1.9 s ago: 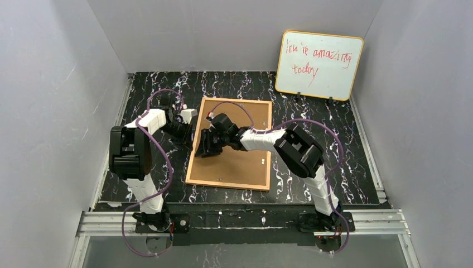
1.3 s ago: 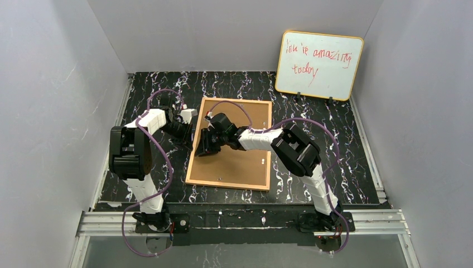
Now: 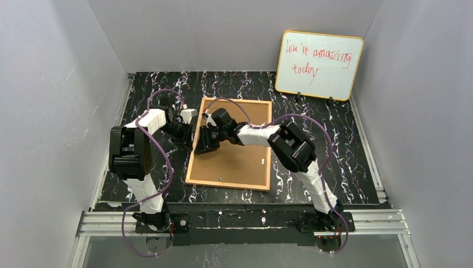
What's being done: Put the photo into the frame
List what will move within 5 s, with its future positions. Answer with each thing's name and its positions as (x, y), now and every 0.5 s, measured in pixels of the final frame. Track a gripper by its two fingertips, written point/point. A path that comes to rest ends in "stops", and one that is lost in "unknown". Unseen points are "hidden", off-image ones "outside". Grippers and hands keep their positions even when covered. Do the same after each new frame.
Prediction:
robot's left gripper: (194, 150)/(194, 150) (194, 150)/(194, 150) (195, 147)/(195, 147) (196, 135)/(197, 135) stops
robot's right gripper: (194, 152)/(198, 152) (197, 147)/(201, 148) (205, 134)/(210, 135) (208, 119)/(213, 121) (205, 119)/(210, 121) (202, 119)/(206, 120) (201, 118)/(204, 120) (199, 118)/(202, 119) (208, 113)/(213, 118) (229, 107)/(235, 111) (239, 103)/(245, 107)

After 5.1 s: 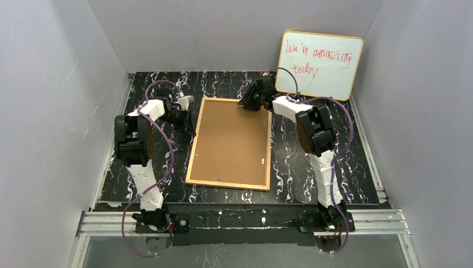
robot's left gripper: (197, 136)/(197, 136) (197, 136)/(197, 136) (197, 135)/(197, 135) (196, 136)/(196, 136) (188, 142)/(188, 142) (194, 145)/(194, 145) (196, 146)/(196, 146) (196, 146)/(196, 146) (196, 146)/(196, 146) (196, 146)/(196, 146) (191, 156)/(191, 156)
robot's right gripper: (239, 103)/(244, 106) (238, 101)/(243, 104) (238, 100)/(242, 103) (235, 97)/(243, 102) (261, 90)/(271, 98) (252, 102)/(260, 109) (230, 104)/(237, 109) (234, 100)/(240, 104) (236, 98)/(242, 102) (235, 97)/(246, 104) (271, 106)/(285, 116)

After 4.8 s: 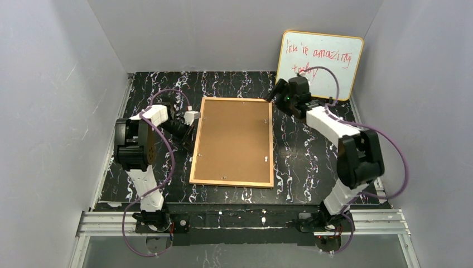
wooden picture frame with brown backing: (234, 141) (234, 141) (226, 140) (218, 138) (218, 138) (219, 143) (223, 140) (227, 138) (227, 138) (226, 138) (222, 141)
robot's left gripper: (193, 152)/(193, 152) (191, 166)/(191, 166) (205, 179)/(206, 180) (194, 134)/(197, 136) (155, 122)/(157, 122) (164, 139)/(165, 140) (179, 172)/(180, 174) (169, 136)/(170, 137) (169, 116)/(171, 116) (178, 119)/(180, 119) (178, 150)/(179, 150)
robot's right gripper: (265, 98)/(278, 108) (262, 114)/(275, 124) (221, 95)/(234, 102) (248, 88)/(263, 95) (263, 142)/(278, 151) (257, 145)/(272, 155) (253, 105)/(267, 114) (257, 96)/(273, 103) (267, 143)/(281, 154) (262, 143)/(274, 155) (256, 119)/(268, 131)

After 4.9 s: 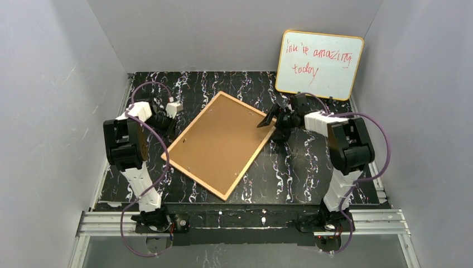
robot's left gripper: (177, 141)/(178, 142) (183, 165)/(184, 165) (185, 162)/(186, 162) (187, 163)/(187, 163) (187, 163)/(187, 163) (188, 163)/(188, 163) (188, 163)/(188, 163) (188, 163)/(188, 163) (188, 163)/(188, 163) (188, 163)/(188, 163) (186, 141)/(187, 141)
robot's right gripper: (258, 126)/(270, 138) (255, 104)/(267, 115) (230, 118)/(243, 125) (201, 149)/(212, 154) (191, 151)/(202, 156) (184, 154)/(194, 158) (185, 154)/(194, 159) (184, 153)/(194, 158) (183, 152)/(192, 158) (183, 152)/(192, 158) (192, 125)/(202, 132)

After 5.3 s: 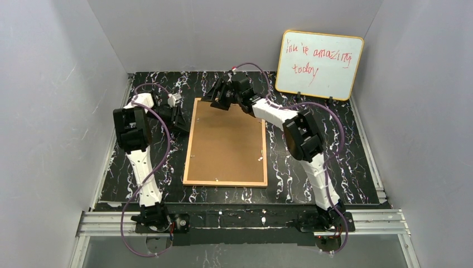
wooden picture frame with brown backing: (228, 141) (233, 141) (242, 141) stops
robot's left gripper: (190, 132)/(191, 131) (197, 134)/(197, 134) (200, 139)/(201, 138) (207, 139)/(208, 139) stops
robot's right gripper: (201, 99)/(210, 105) (203, 110)/(211, 115) (205, 116)/(214, 121) (204, 118)/(212, 123) (203, 119)/(211, 124) (203, 116)/(210, 123) (202, 116)/(209, 123) (202, 117)/(210, 124) (201, 116)/(209, 123) (235, 97)/(242, 105) (235, 96)/(243, 103)

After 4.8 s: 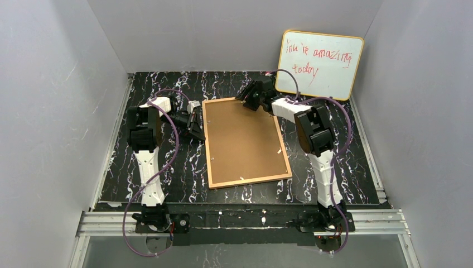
robot's left gripper: (206, 140)/(206, 140) (206, 141)/(206, 140) (206, 141)/(207, 140) (206, 141)/(207, 141) (206, 142)/(207, 141) (206, 142)/(207, 141) (206, 142)/(207, 142) (204, 141)/(205, 141) (166, 133)/(172, 131) (161, 144)/(168, 143) (160, 145)/(167, 144)
robot's right gripper: (236, 97)/(244, 104) (236, 95)/(243, 101) (236, 94)/(244, 98) (231, 90)/(239, 93) (235, 96)/(243, 100) (236, 99)/(243, 102) (238, 98)/(243, 100) (233, 97)/(243, 100) (192, 136)/(206, 133) (199, 145)/(211, 140) (203, 144)/(211, 141)

